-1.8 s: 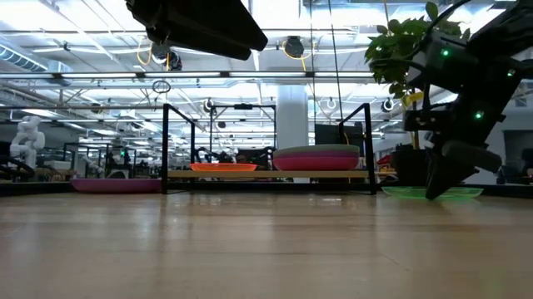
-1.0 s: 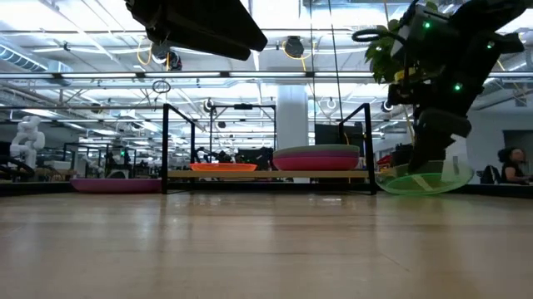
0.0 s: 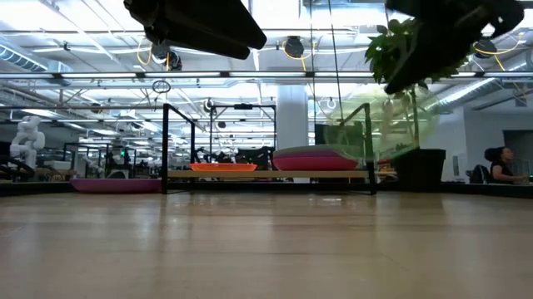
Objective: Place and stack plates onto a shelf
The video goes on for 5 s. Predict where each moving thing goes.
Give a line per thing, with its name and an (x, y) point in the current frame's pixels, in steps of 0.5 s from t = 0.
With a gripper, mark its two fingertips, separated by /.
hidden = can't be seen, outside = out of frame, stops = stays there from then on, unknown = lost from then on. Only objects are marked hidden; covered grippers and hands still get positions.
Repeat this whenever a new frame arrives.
translucent green plate: (381, 123) (349, 85) (340, 75) (335, 67) (335, 64) (334, 62) (333, 60) (330, 57) (324, 66) (305, 92) (257, 127)
robot's left gripper: (249, 54)/(264, 44) (283, 17)/(297, 14) outside outside (302, 33)/(300, 35) (299, 41)/(297, 42) (307, 40)/(305, 42) (307, 42)/(307, 42) (305, 49)/(305, 49) (298, 82)/(298, 82) (259, 122)/(259, 122)
robot's right gripper: (386, 100)/(386, 100) (365, 60)/(365, 60) (360, 53)/(360, 53) (358, 50)/(358, 50) (371, 37)/(371, 37) (371, 35)/(371, 35) (372, 33)/(372, 33) (370, 35)/(370, 35) (359, 5)/(346, 11) (373, 3)/(364, 9) (380, 18)/(372, 24)

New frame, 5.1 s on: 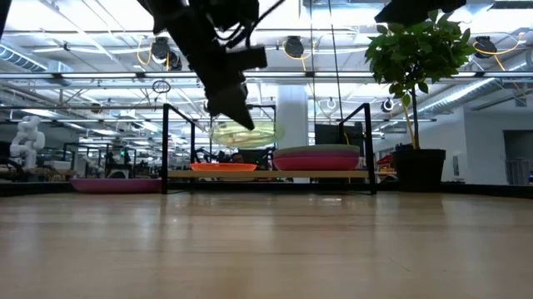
translucent green plate: (247, 135) (221, 140) (222, 149) (222, 157) (223, 164) stops
robot's left gripper: (252, 127)/(252, 127) (234, 134)/(234, 134) (233, 143)/(233, 144) (233, 151)/(233, 151) (235, 143)/(241, 149) (217, 103)/(220, 107) (134, 129)/(128, 136) (102, 166)/(100, 173) (125, 165)/(127, 173) (123, 167)/(129, 179) (115, 180)/(119, 193)

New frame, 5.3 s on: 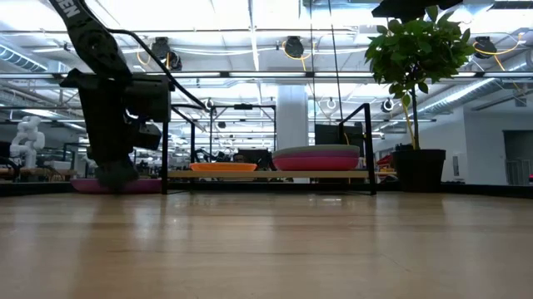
purple plate: (117, 185) (105, 168) (119, 126) (144, 87) (200, 61) (261, 72) (288, 107) (289, 123) (291, 129) (301, 131) (307, 132)
robot's left gripper: (117, 185)/(119, 192) (117, 177)/(117, 177) (130, 129)/(131, 130) (146, 84)/(146, 84) (173, 61)/(172, 62) (227, 77)/(226, 78) (248, 127)/(246, 128) (239, 134)/(237, 135) (231, 137)/(229, 137) (239, 130)/(236, 131) (258, 118)/(253, 121)
robot's right gripper: (379, 16)/(371, 22) (379, 16)/(371, 22) (381, 19)/(373, 26) (382, 22)/(374, 29) (380, 20)/(372, 28) outside/(363, 6) (374, 96)/(364, 95) (365, 112)/(353, 109) (362, 114)/(350, 111) (362, 147)/(355, 144) (367, 150)/(365, 149)

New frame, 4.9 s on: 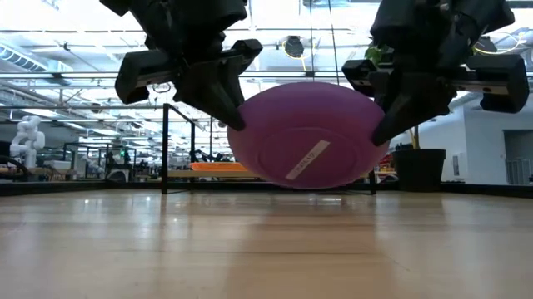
purple plate: (308, 135) (304, 119) (324, 95) (318, 51) (308, 58) (297, 78) (293, 94) (301, 104) (312, 116) (318, 127) (319, 133)
robot's left gripper: (252, 123)/(248, 125) (292, 77)/(287, 86) outside (227, 15)/outside (215, 43)/(222, 15) (215, 59)/(224, 34) (215, 59)/(225, 33) stops
robot's right gripper: (365, 149)/(363, 148) (361, 138)/(359, 138) (379, 117)/(377, 116) (360, 72)/(359, 72) (332, 53)/(332, 53) (313, 89)/(313, 89) (318, 110)/(318, 109) (325, 118)/(324, 117) (335, 131)/(335, 130) (338, 144)/(338, 144) (339, 145)/(338, 144)

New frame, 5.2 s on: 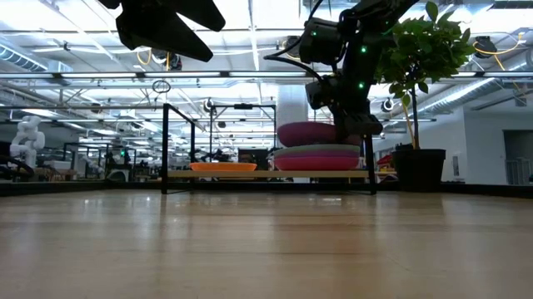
purple plate: (319, 136) (318, 138) (317, 140) (317, 143) (316, 146) stops
robot's left gripper: (213, 58)/(223, 29) (213, 58)/(223, 29) (213, 58)/(223, 29) (212, 58)/(223, 29) (205, 61)/(212, 25) (130, 42)/outside outside outside outside outside outside
robot's right gripper: (339, 145)/(338, 143) (341, 145)/(340, 144) (340, 142)/(337, 136) (339, 116)/(336, 109) (346, 96)/(343, 93) (395, 95)/(383, 96) (418, 86)/(402, 90) (416, 82)/(399, 86) stops

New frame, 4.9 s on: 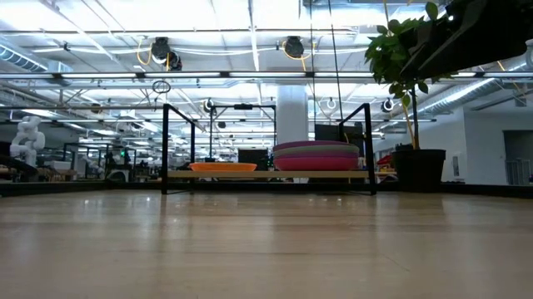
translucent green plate: hidden hidden hidden hidden (2, 174) (5, 181) (8, 202) (8, 202) (8, 202) (8, 197) (8, 189)

